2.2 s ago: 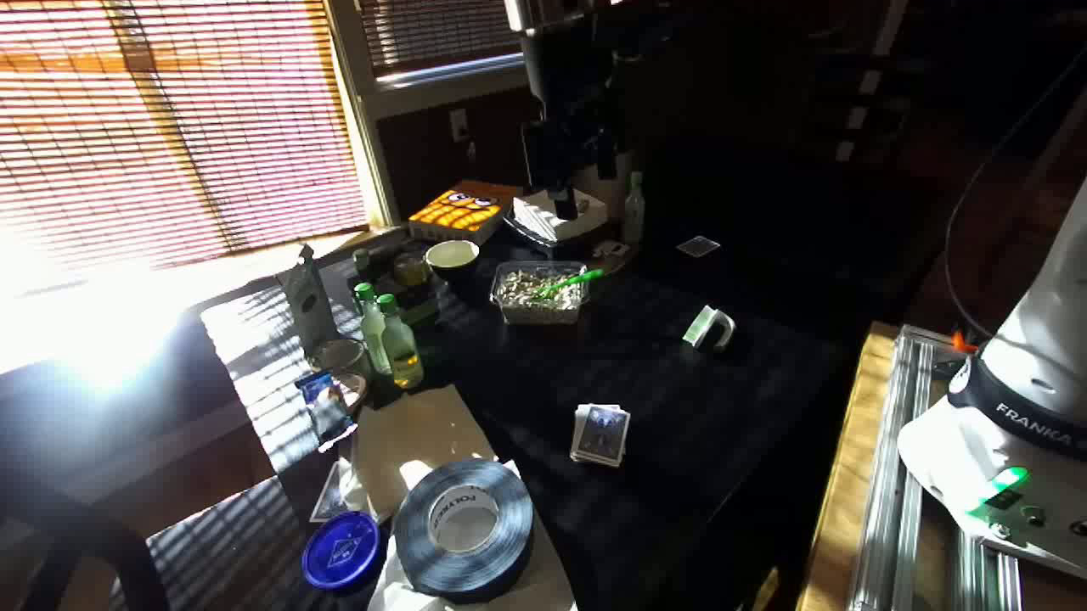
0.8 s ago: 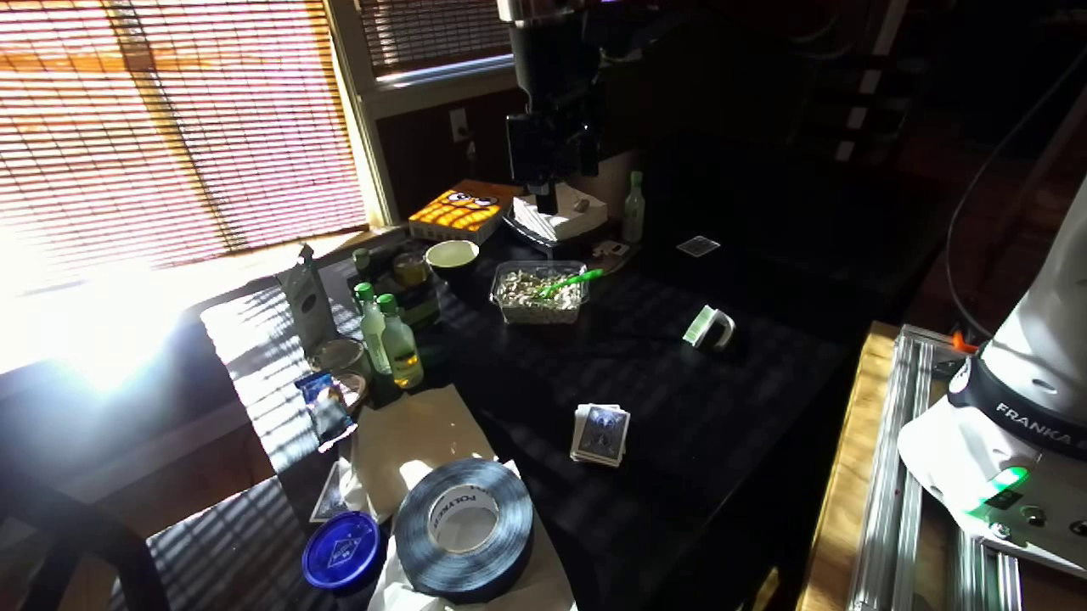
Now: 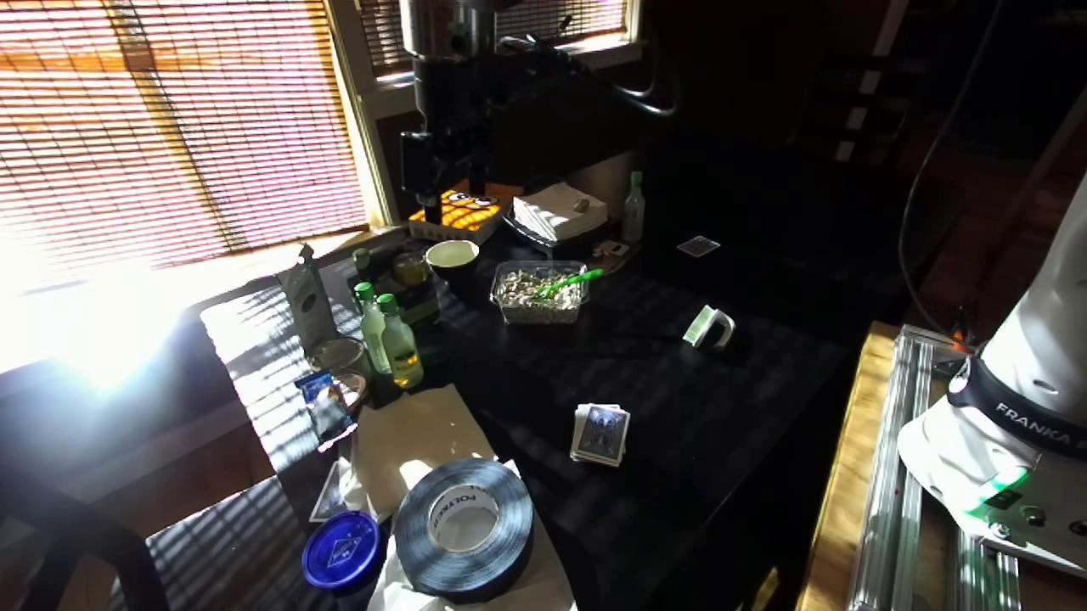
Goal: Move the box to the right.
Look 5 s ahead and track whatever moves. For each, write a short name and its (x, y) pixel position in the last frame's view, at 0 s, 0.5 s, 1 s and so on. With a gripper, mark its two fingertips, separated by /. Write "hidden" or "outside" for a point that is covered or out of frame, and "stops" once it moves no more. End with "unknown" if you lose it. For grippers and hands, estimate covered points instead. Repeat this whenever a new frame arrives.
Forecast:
gripper: (475, 194)/(435, 219) (439, 184)/(408, 205) (442, 180)/(416, 201) (414, 186)/(408, 206) (392, 203)/(397, 223) (382, 213)/(384, 235) (384, 229)/(397, 253) (378, 241)/(390, 266) (373, 242)/(382, 268) (380, 249)/(384, 268) (386, 258)/(386, 262)

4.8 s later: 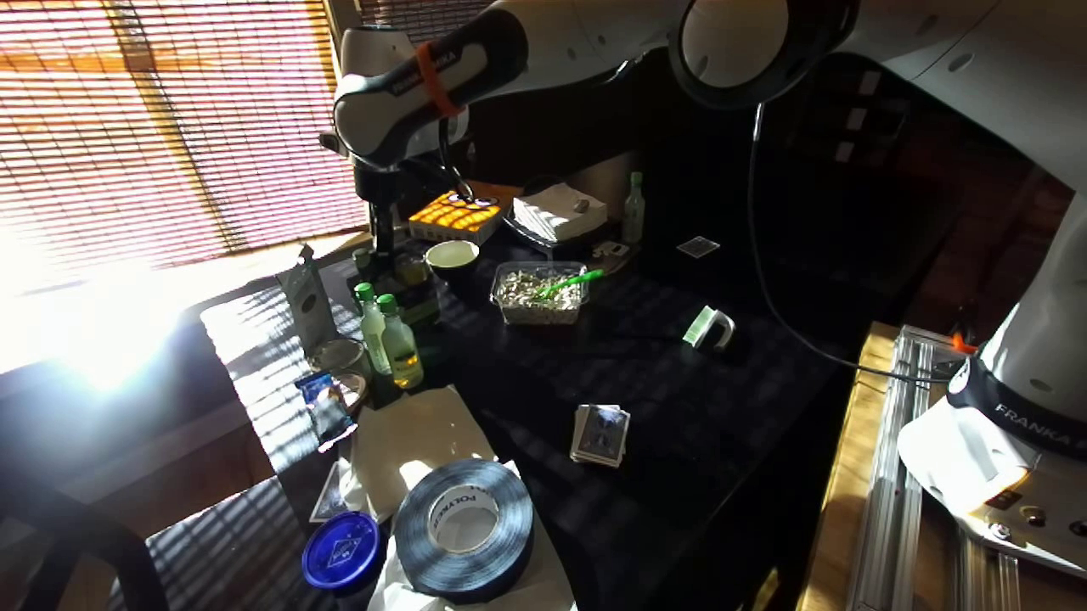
green cardboard drink carrier with drinks: (396, 290) (396, 290) (389, 264) (389, 234) (399, 217) (415, 222) (447, 196) (499, 185) (548, 188) (592, 202) (623, 218)
gripper: (384, 253)/(386, 263) (388, 261)/(388, 262) (378, 242)/(378, 243) (380, 197)/(380, 198) (393, 173)/(393, 173) (407, 188)/(407, 188) (445, 158)/(445, 159) (499, 146)/(499, 146) (550, 147)/(550, 147) (599, 162)/(598, 163) (630, 179)/(629, 179)

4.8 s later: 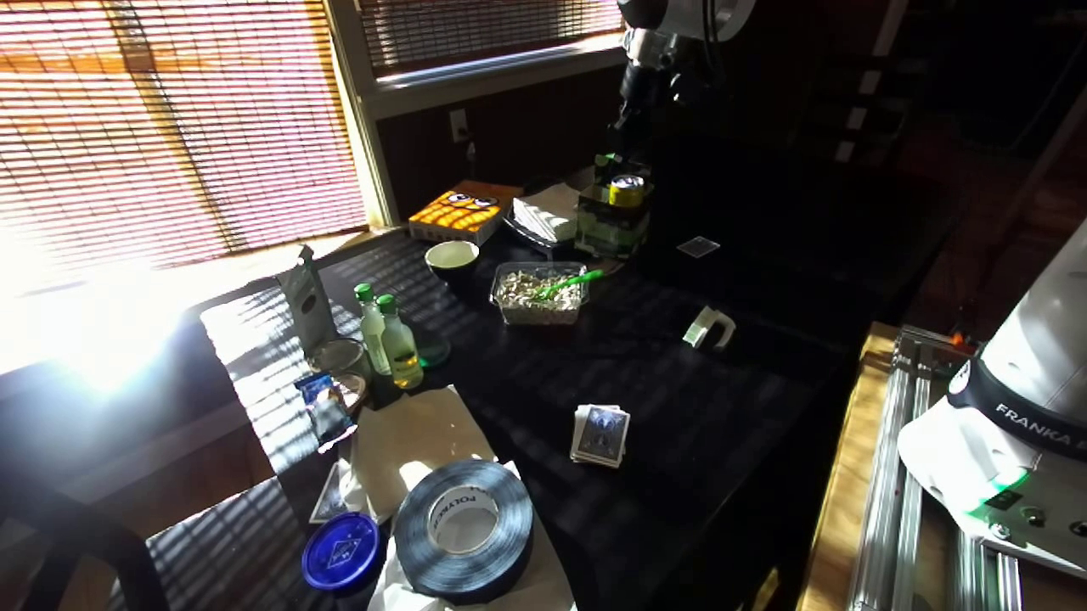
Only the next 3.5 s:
green cardboard drink carrier with drinks: (613, 212) (636, 226) (644, 234) (641, 246) (637, 252) (636, 256) stops
gripper: (619, 173)/(619, 173) (644, 187)/(643, 187) (650, 197)/(650, 198) (646, 209)/(646, 210) (641, 214)/(640, 215) (639, 219)/(638, 219) (641, 208)/(628, 213) (598, 148)/(573, 160)

